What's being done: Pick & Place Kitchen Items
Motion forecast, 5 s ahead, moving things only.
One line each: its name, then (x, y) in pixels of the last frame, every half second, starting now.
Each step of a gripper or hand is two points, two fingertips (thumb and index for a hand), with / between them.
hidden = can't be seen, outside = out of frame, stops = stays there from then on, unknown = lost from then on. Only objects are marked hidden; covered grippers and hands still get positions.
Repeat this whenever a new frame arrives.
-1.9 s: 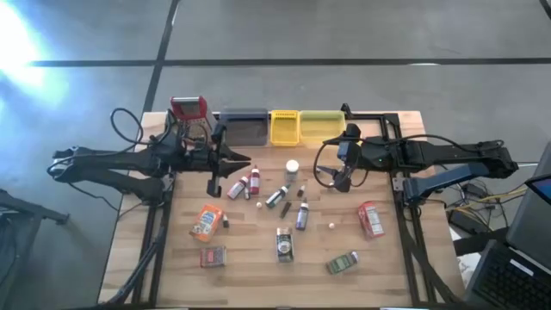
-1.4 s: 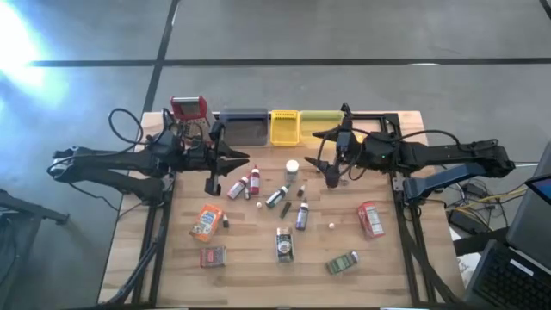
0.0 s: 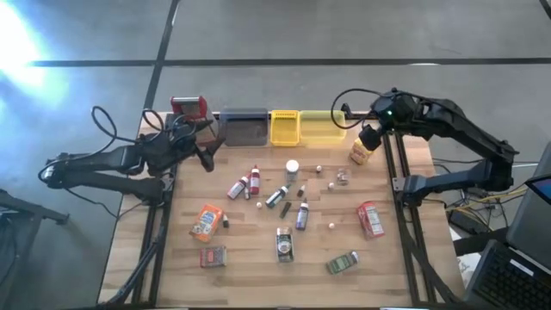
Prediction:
yellow carton: (362, 151) (362, 151) (362, 151) (362, 151) (362, 151) (361, 151) (361, 151) (361, 151) (361, 151) (358, 148) (346, 136)
robot's right gripper: (364, 129)/(381, 115) (371, 144)/(386, 131) (364, 154)/(377, 142) (362, 157)/(375, 146) (360, 157)/(371, 146) (361, 157)/(370, 149) stops

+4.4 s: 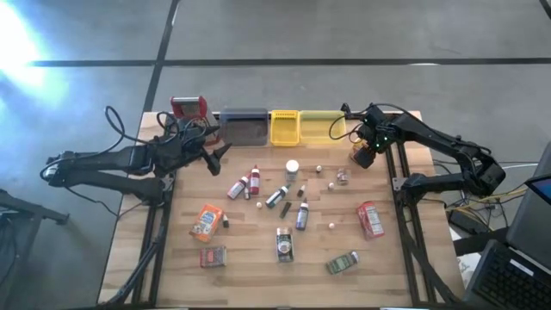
yellow carton: (361, 151) (349, 138) (337, 126) (321, 115) (300, 107) (294, 108) (288, 110) (284, 112) (285, 114) stops
robot's right gripper: (363, 156)/(368, 151) (362, 156)/(367, 151) (347, 138)/(352, 132) (323, 120)/(326, 113) (305, 113)/(307, 106) (293, 112)/(294, 105) (292, 113)/(293, 106) (291, 115)/(292, 108) (292, 117)/(292, 111) stops

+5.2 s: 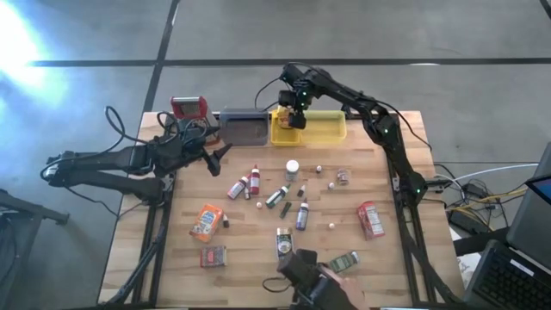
hand on the right: (319, 286)/(322, 267) (324, 281)/(329, 270) (349, 301)/(349, 289) outside outside outside outside outside outside outside outside
robot's right gripper: (291, 120)/(292, 110) (293, 109)/(295, 98) (307, 98)/(310, 87) (326, 99)/(329, 89) (333, 125)/(334, 119) (325, 149)/(325, 146) (324, 165)/(325, 159) (314, 175)/(316, 167) (304, 179)/(308, 167) (296, 181)/(299, 166) (290, 180)/(293, 165)

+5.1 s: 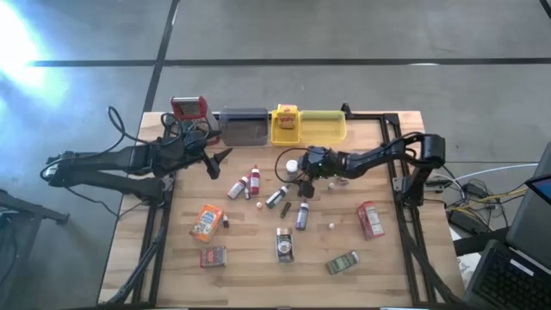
jar with white lid: (292, 171) (292, 171) (292, 171) (291, 172) (291, 173) (290, 173) (286, 172) (282, 170) stops
robot's left gripper: (222, 132)/(233, 148) (222, 132)/(233, 148) (222, 132)/(233, 148) (222, 132)/(233, 148) (226, 136)/(235, 153) (238, 140)/(245, 156) (246, 140)/(254, 155) (256, 147)/(262, 162) (269, 153)/(271, 169) (276, 160)/(277, 175) (279, 157)/(280, 174)
robot's right gripper: (289, 180)/(292, 166) (289, 179)/(292, 168) (290, 178)/(292, 168) (290, 178)/(292, 169) (290, 180)/(291, 171) (287, 186)/(287, 176) (284, 186)/(283, 176) (283, 179)/(282, 169) (285, 179)/(283, 169) (285, 179)/(284, 168) (282, 176)/(281, 165)

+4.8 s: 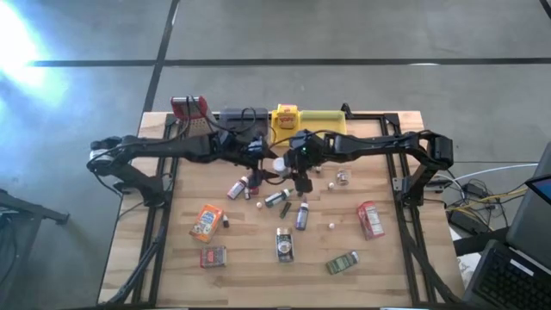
jar with white lid: (282, 169) (279, 167) (278, 166) (278, 165) (276, 164) (273, 161) (258, 143) (248, 123) (236, 115) (231, 112) (243, 112)
robot's left gripper: (279, 159)/(279, 176) (279, 155)/(281, 173) (280, 155)/(281, 171) (280, 157)/(281, 169) (280, 157)/(281, 169) (276, 154)/(277, 166) (259, 133)/(264, 144) (245, 115)/(253, 123) (232, 107)/(242, 112) (226, 105)/(237, 109) (237, 105)/(248, 108)
robot's right gripper: (283, 177)/(282, 166) (281, 175)/(280, 165) (280, 175)/(279, 164) (280, 174)/(279, 163) (280, 174)/(279, 161) (293, 179)/(291, 161) (312, 166)/(313, 147) (330, 150)/(335, 136) (338, 141)/(343, 130) (339, 136)/(345, 127) (339, 136)/(345, 126)

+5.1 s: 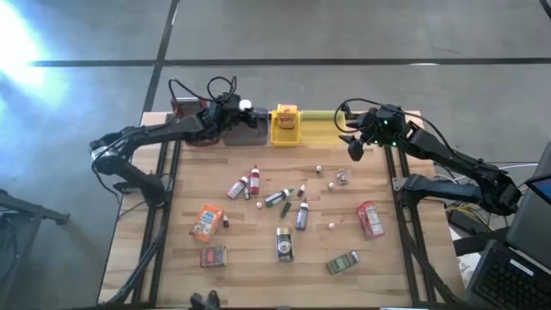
jar with white lid: (245, 112) (252, 115) (256, 118) stops
robot's left gripper: (243, 105)/(253, 108) (253, 107)/(262, 113) (254, 112)/(262, 117) (255, 112)/(264, 117) (254, 111)/(265, 116) (255, 105)/(266, 112) (247, 91)/(259, 99) (244, 94)/(254, 105) (247, 120)/(253, 134) (246, 144)/(249, 158) (247, 170)/(249, 183)

